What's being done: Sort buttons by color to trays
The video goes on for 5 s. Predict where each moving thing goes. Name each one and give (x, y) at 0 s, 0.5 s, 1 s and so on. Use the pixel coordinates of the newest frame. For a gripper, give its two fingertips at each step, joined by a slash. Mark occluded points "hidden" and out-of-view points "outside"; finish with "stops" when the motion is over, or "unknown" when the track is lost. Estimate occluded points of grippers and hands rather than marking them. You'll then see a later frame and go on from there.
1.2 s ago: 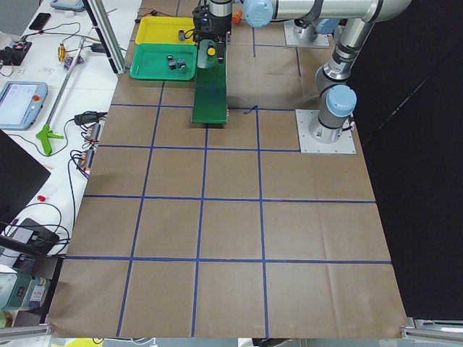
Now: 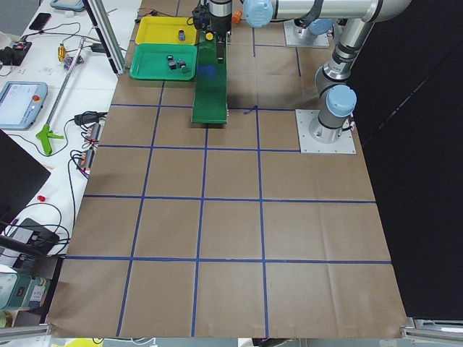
yellow push button: (209, 35) (198, 23) (185, 18) (170, 28) (159, 35) stops
robot's right gripper: (213, 37)/(208, 37) (206, 21)/(201, 20) (185, 19)/(180, 18) (171, 32)/(164, 31) (176, 25)/(161, 21) (195, 12)/(181, 6) (213, 1)/outside outside outside outside outside

